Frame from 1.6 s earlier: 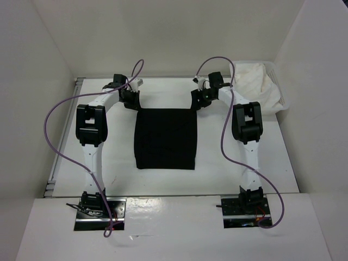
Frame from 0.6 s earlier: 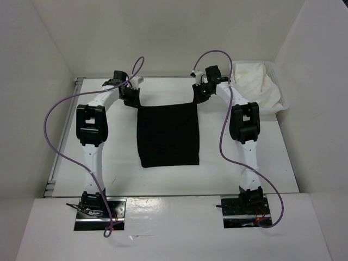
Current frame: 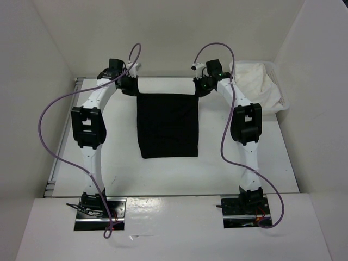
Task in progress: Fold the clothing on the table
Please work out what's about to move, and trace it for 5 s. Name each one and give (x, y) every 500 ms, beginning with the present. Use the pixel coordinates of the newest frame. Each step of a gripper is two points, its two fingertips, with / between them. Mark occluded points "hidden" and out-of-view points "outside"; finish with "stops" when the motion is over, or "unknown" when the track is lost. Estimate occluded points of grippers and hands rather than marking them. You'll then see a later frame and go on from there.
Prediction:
black cloth garment: (168, 125) (167, 123) (165, 121) (165, 129) (165, 130) (165, 133) (165, 137) stops
robot's left gripper: (139, 95)/(139, 95) (138, 89)/(138, 89) (136, 95)/(136, 95) (135, 115)/(135, 115) (133, 116)/(133, 116) (132, 126)/(132, 126) (130, 134)/(131, 135) (131, 139)/(132, 141) (129, 137)/(131, 139) (119, 125)/(123, 127) (98, 118)/(117, 122)
robot's right gripper: (195, 96)/(195, 96) (195, 89)/(195, 89) (195, 95)/(195, 95) (196, 106)/(196, 106) (195, 108)/(195, 108) (193, 118)/(193, 118) (192, 127)/(192, 127) (194, 133)/(196, 129) (194, 148)/(196, 138) (176, 130)/(181, 119) (171, 131)/(177, 120)

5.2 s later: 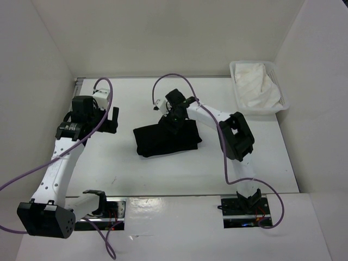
robot's left gripper: (98, 120)/(117, 124) (97, 122)/(116, 126) (99, 123)/(118, 127) (121, 122)/(136, 127) (137, 127)/(148, 131) (139, 130)/(150, 133) (134, 134)/(145, 136) (128, 132)/(140, 134) (136, 129)/(143, 131) (141, 135)/(141, 135) (139, 139)/(139, 139)
robot's right gripper: (171, 134)/(177, 123) (169, 140)/(175, 129) (173, 153)/(177, 140) (178, 144)/(185, 131) (180, 141)/(188, 129) (180, 145)/(189, 133) (182, 143)/(191, 131) (182, 143)/(191, 131) (182, 142)/(191, 130) (182, 141)/(192, 130) (181, 139)/(191, 128)

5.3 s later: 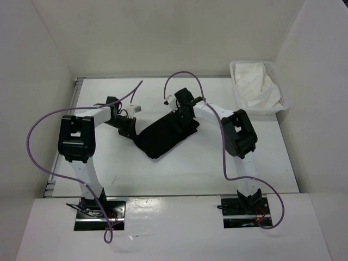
black cloth garment: (165, 133) (165, 133) (165, 133) (165, 133) (165, 133) (164, 135) (165, 132) (161, 131) (156, 133) (155, 136) (154, 137)
robot's left gripper: (137, 140)/(137, 140) (136, 140)/(136, 140) (136, 139)/(136, 139) (135, 139)/(135, 139) (136, 139)/(136, 139) (137, 139)/(137, 139) (137, 139)/(137, 139) (137, 133)/(137, 133) stops
robot's right gripper: (177, 130)/(187, 119) (189, 116)/(200, 107) (190, 123)/(198, 117) (189, 125)/(195, 120) (187, 126)/(191, 122) (186, 127)/(188, 126) (188, 128)/(188, 128) (181, 113)/(181, 113) (159, 123)/(159, 123) (155, 138)/(155, 138) (152, 142)/(152, 141)

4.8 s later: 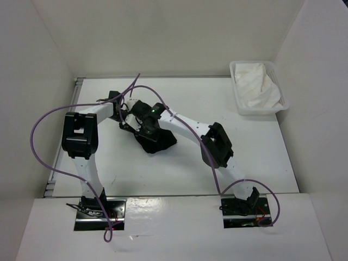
black cloth garment: (154, 137) (153, 136) (152, 136) (152, 135) (152, 135) (152, 135) (152, 135) (148, 138) stops
robot's left gripper: (138, 133)/(138, 133) (138, 134)/(138, 134) (130, 132)/(133, 133) (120, 114)/(132, 117) (138, 123)/(150, 128) (140, 126)/(152, 132) (143, 127)/(143, 127) (134, 134)/(134, 134) (133, 142)/(133, 142) stops
robot's right gripper: (153, 141)/(153, 141) (146, 147)/(150, 136) (146, 142)/(149, 129) (177, 137)/(183, 125) (178, 134)/(186, 122) (177, 134)/(185, 122) (178, 134)/(185, 123) (177, 135)/(183, 124) (158, 143)/(164, 131) (154, 145)/(162, 133) (150, 147)/(158, 135)

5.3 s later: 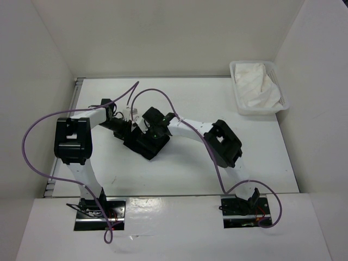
robot's left gripper: (132, 142)/(133, 142) (123, 128)/(134, 130) (128, 129)/(139, 131) (130, 131)/(142, 134) (130, 131)/(143, 135) (122, 129)/(136, 133) (111, 128)/(126, 130) (97, 113)/(114, 115) (75, 119)/(95, 117) (67, 129)/(88, 125) (68, 129)/(89, 125)
robot's right gripper: (150, 152)/(156, 141) (150, 152)/(156, 141) (150, 152)/(156, 141) (150, 152)/(156, 141) (150, 152)/(156, 141) (150, 152)/(156, 141) (150, 153)/(156, 141) (156, 138)/(165, 123) (233, 105)/(253, 103) (247, 117)/(268, 118) (248, 118)/(269, 119)

